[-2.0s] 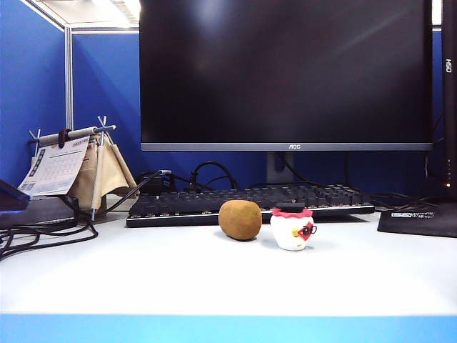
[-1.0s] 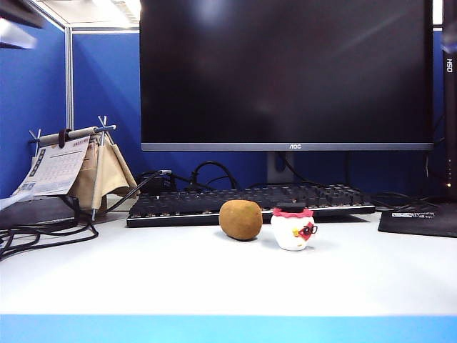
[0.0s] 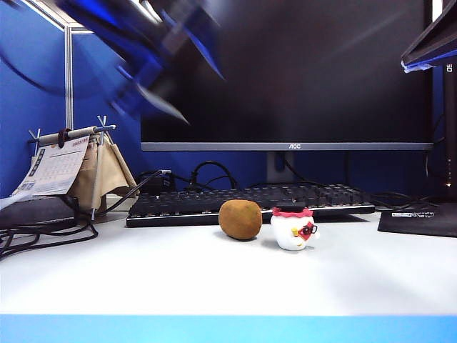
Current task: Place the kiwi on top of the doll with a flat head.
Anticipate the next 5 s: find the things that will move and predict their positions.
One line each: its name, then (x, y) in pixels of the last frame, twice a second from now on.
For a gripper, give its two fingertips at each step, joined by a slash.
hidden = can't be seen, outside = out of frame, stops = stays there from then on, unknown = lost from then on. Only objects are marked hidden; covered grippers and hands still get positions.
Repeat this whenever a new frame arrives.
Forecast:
brown kiwi: (240, 219) (240, 219) (240, 219) (240, 219) (235, 218) (229, 219) (228, 219) (230, 219) (236, 180) (261, 117) (275, 169)
robot's left gripper: (184, 117)/(224, 73) (205, 181)/(258, 158) (203, 213)/(256, 196) (209, 215)/(262, 202) (201, 229)/(256, 219) (202, 233)/(258, 224) (202, 227)/(257, 225) (220, 227)/(248, 226) (216, 182)/(242, 184) (252, 130)/(276, 125) (268, 181)/(293, 178)
robot's right gripper: (403, 64)/(403, 64) (409, 74)/(409, 74) (413, 80)/(413, 80) (414, 82)/(414, 82) (414, 82)/(414, 82) (414, 82)/(414, 82) (414, 82)/(414, 82) (414, 82)/(414, 82) (414, 82)/(414, 82) (408, 71)/(408, 71) (404, 65)/(404, 65)

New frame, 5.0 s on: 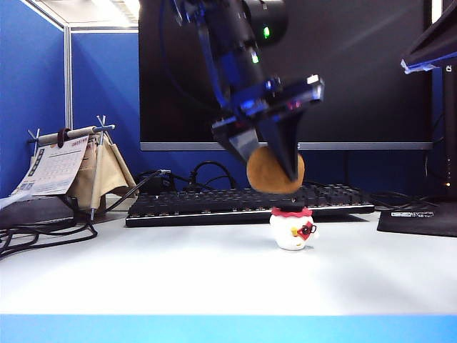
brown kiwi: (276, 170) (288, 169) (292, 183) (288, 182) stops
robot's left gripper: (268, 181)/(293, 178) (283, 176)/(308, 174) (286, 193)/(310, 192) (282, 191)/(306, 191) (281, 192)/(305, 193) (273, 192)/(316, 193) (269, 180)/(316, 181) (267, 72)/(270, 71) outside outside (5, 78)/(8, 76)
robot's right gripper: (404, 65)/(404, 65) (405, 66)/(405, 66) (407, 70)/(407, 70) (408, 75)/(408, 75) (409, 76)/(409, 76) (409, 76)/(409, 76) (409, 76)/(409, 76) (410, 78)/(410, 78) (442, 47)/(442, 47) outside outside

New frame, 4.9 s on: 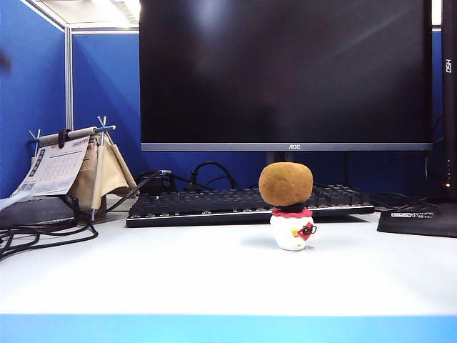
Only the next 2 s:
robot's left gripper: (4, 65)/(7, 64) outside outside/(3, 182) (5, 196)/(8, 196) (5, 197)/(7, 197)
robot's right gripper: outside outside outside (450, 171)/(450, 171) (450, 169)/(450, 169)

